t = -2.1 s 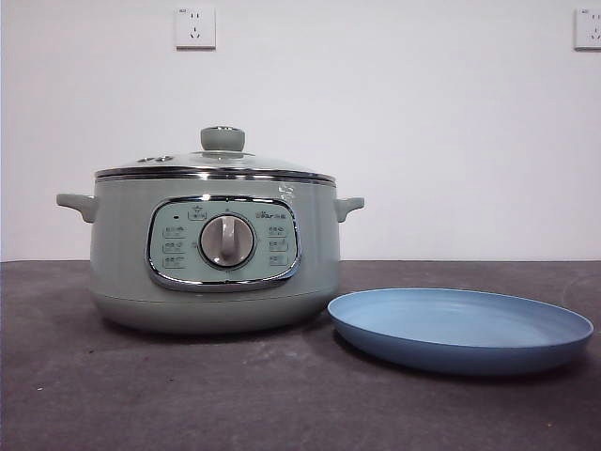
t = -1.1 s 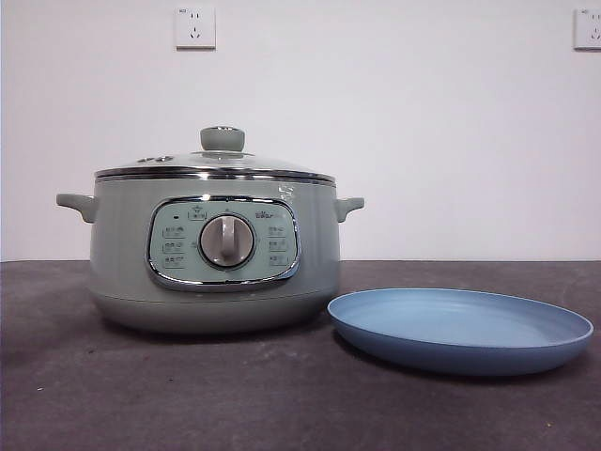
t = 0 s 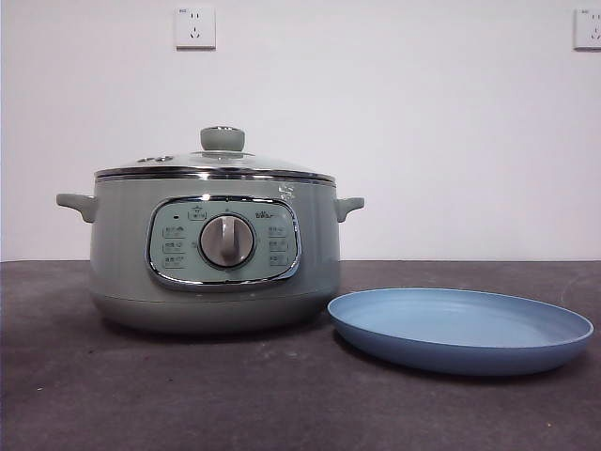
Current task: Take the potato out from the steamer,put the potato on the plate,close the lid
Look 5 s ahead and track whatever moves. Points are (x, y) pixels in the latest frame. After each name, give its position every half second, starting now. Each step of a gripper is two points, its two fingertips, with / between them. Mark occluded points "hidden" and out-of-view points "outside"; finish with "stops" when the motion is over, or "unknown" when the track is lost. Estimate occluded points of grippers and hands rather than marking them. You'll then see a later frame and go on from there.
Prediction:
glass lid with knob: (216, 163) (216, 163) (216, 163) (216, 163) (216, 163) (216, 163) (204, 136) (162, 64) (68, 0) hidden hidden
left gripper: outside outside outside (146, 68)/(202, 40) (195, 136)/(248, 118) (204, 151)/(250, 145) (194, 120)/(230, 115) (161, 50)/(203, 41) outside outside outside
right gripper: outside outside outside outside outside outside outside outside (338, 9)/(404, 54) (201, 69)/(280, 115) (171, 169)/(253, 184)

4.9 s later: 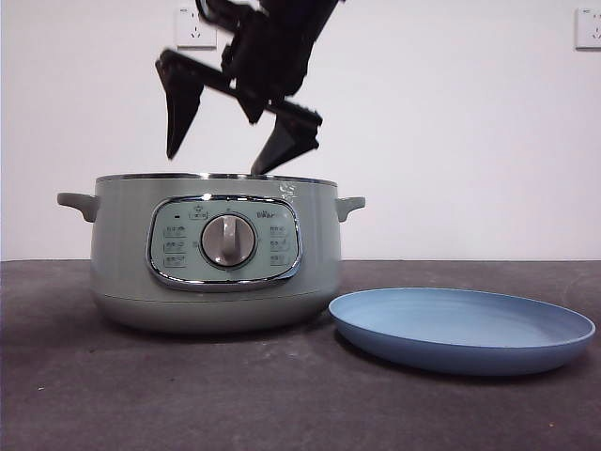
glass lid with knob: hidden hidden hidden hidden hidden hidden hidden hidden (73, 2) (123, 18) (186, 104)
orange-brown potato: hidden hidden hidden (310, 45) (424, 38) (455, 183) (457, 287) (459, 307) stops
right gripper: (170, 158)/(253, 175) (182, 231)/(256, 235) (208, 196)/(260, 200) (244, 46)/(307, 56) outside (407, 178)/(485, 162) (413, 278)/(484, 269) (415, 293)/(486, 289) (400, 254)/(486, 265) (422, 114)/(511, 145) (452, 13)/(540, 59)

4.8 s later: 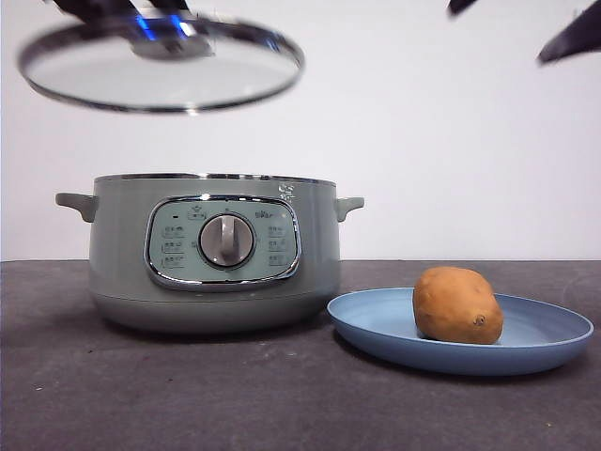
glass lid with knob: (161, 62) (214, 153) (214, 162) stops
left gripper: (143, 36)/(190, 23) (202, 137)/(239, 131) (206, 150)/(241, 146) (198, 145)/(238, 138) (139, 52)/(201, 18) outside outside outside outside outside outside

